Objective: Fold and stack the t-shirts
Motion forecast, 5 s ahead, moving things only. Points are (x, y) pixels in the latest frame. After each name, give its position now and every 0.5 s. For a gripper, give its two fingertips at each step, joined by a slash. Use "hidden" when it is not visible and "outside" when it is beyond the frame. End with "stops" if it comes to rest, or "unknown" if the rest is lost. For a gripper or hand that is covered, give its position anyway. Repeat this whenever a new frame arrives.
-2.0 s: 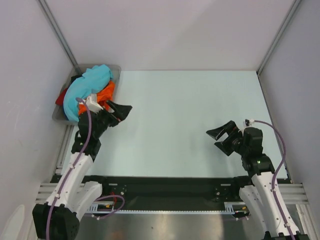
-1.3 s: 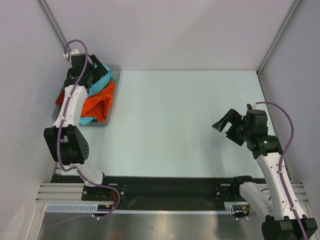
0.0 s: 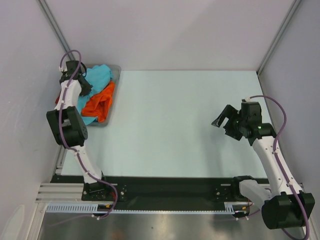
turquoise t-shirt: (85, 90) (104, 99) (127, 109) (150, 119) (155, 124) (159, 129) (159, 128) (154, 118) (150, 108) (147, 97) (146, 110)
robot's left gripper: (89, 93)/(89, 93) (90, 81)/(90, 81) (80, 28)/(80, 28) (143, 87)/(156, 87) (124, 125)/(140, 124) (126, 141)/(138, 136) (130, 137)/(140, 134) (129, 131)/(129, 131) (100, 92)/(100, 92) (91, 72)/(91, 72) (125, 91)/(125, 91)
robot's right gripper: (213, 123)/(226, 132) (207, 124)/(220, 131) (205, 125)/(218, 132) (203, 126)/(216, 133) (191, 137)/(205, 144) (179, 137)/(191, 141) (179, 147)/(189, 148) (190, 137)/(190, 137) (214, 94)/(214, 94) (232, 85)/(232, 85) (219, 113)/(224, 117)

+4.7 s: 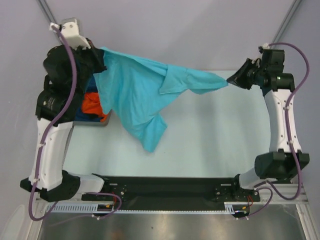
turquoise t-shirt: (146, 90) (146, 128) (141, 127) (140, 129) (140, 132) (146, 107) (151, 93) (170, 111) (183, 125) (182, 126) (181, 127)
robot's left gripper: (100, 50)/(100, 50) (133, 134)/(133, 134) (125, 102)/(125, 102) (119, 106)/(119, 106) (117, 109)/(117, 109) (104, 93)/(104, 93) (90, 56)/(90, 56) (126, 138)/(126, 138) (142, 143)/(142, 143) (139, 137)/(154, 138) (122, 132)/(132, 127)
robot's right gripper: (228, 80)/(228, 80) (197, 133)/(207, 136) (166, 128)/(175, 130) (139, 123)/(148, 124) (145, 127)/(145, 127) (176, 83)/(176, 83) (210, 46)/(210, 46) (225, 97)/(225, 97) (216, 92)/(216, 92) (219, 90)/(232, 97) (210, 131)/(215, 136)

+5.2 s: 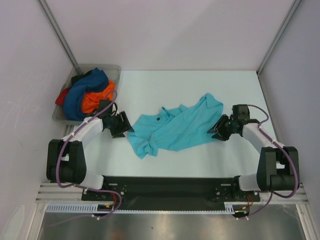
robot's left gripper: (124, 136)/(133, 131) (124, 138)/(133, 134) (121, 140)/(131, 135) (119, 141)/(129, 136) (118, 140)/(128, 135) (120, 142)/(130, 137) (124, 144)/(133, 139) (124, 144)/(133, 139) (124, 145)/(133, 140) (128, 147)/(136, 143) (133, 162)/(138, 158)
robot's right gripper: (208, 132)/(212, 136) (213, 135)/(218, 142) (212, 138)/(215, 141) (218, 146)/(218, 146) (208, 108)/(212, 111) (217, 124)/(221, 126) (215, 126)/(218, 129) (216, 130)/(219, 133) (215, 128)/(218, 131) (217, 129)/(217, 129) (217, 125)/(217, 125)

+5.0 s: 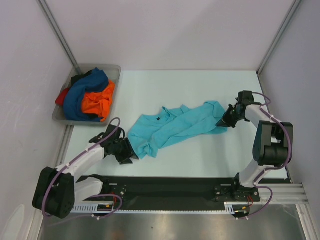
turquoise t-shirt: (175, 127) (175, 127) (175, 127) (175, 127) (175, 126) (180, 119) (186, 92) (179, 69) (158, 72) (138, 122) (175, 139)
robot's left gripper: (132, 162)/(138, 158) (135, 159)/(141, 156) (137, 158)/(143, 155) (140, 157)/(143, 156) (138, 154)/(138, 154) (129, 110)/(129, 110) (113, 55)/(113, 55) (106, 5)/(106, 5) (53, 3)/(53, 3) (20, 28)/(20, 28) (138, 75)/(138, 75)
robot's right gripper: (217, 125)/(217, 125) (215, 128)/(215, 128) (215, 128)/(215, 128) (215, 128)/(215, 128) (216, 128)/(216, 128) (224, 108)/(224, 108) (250, 62)/(250, 62) (263, 20)/(263, 20) (280, 47)/(280, 47) (281, 66)/(281, 66) (242, 95)/(242, 95)

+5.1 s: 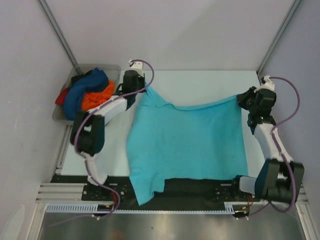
turquoise t-shirt: (183, 143) (185, 134) (186, 133) (186, 113) (177, 81) (169, 95) (175, 119) (187, 127) (186, 126) (186, 128) (187, 131)
robot's left gripper: (144, 82)/(144, 82) (152, 79)/(152, 79) (154, 82)/(154, 82) (152, 62)/(152, 62) (102, 22)/(102, 22) (47, 30)/(47, 30) (138, 52)/(138, 52) (147, 82)/(147, 82) (150, 82)/(150, 82) (147, 88)/(147, 88) (146, 101)/(146, 101)
robot's right gripper: (239, 96)/(239, 96) (239, 91)/(239, 91) (245, 98)/(245, 98) (256, 86)/(256, 86) (278, 65)/(278, 65) (283, 57)/(283, 57) (251, 84)/(251, 84) (240, 93)/(240, 93) (241, 89)/(241, 89) (243, 96)/(243, 96) (245, 94)/(245, 94)

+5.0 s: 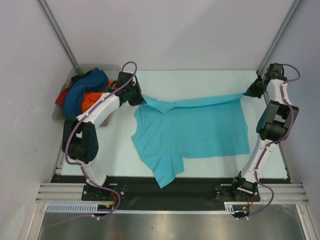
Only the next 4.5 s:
robot's left gripper: (145, 102)/(145, 102) (144, 108)/(144, 108) (143, 115)/(143, 115) (142, 120)/(142, 120) (142, 124)/(142, 124) (142, 127)/(142, 127) (133, 117)/(144, 115) (139, 105)/(146, 103) (142, 106)/(143, 106) (138, 103)/(138, 103)
robot's right gripper: (245, 95)/(245, 95) (244, 100)/(244, 100) (246, 103)/(246, 103) (245, 109)/(245, 109) (245, 109)/(245, 109) (244, 109)/(244, 109) (243, 105)/(250, 110) (232, 93)/(238, 98) (231, 97)/(236, 101) (233, 103)/(237, 107)

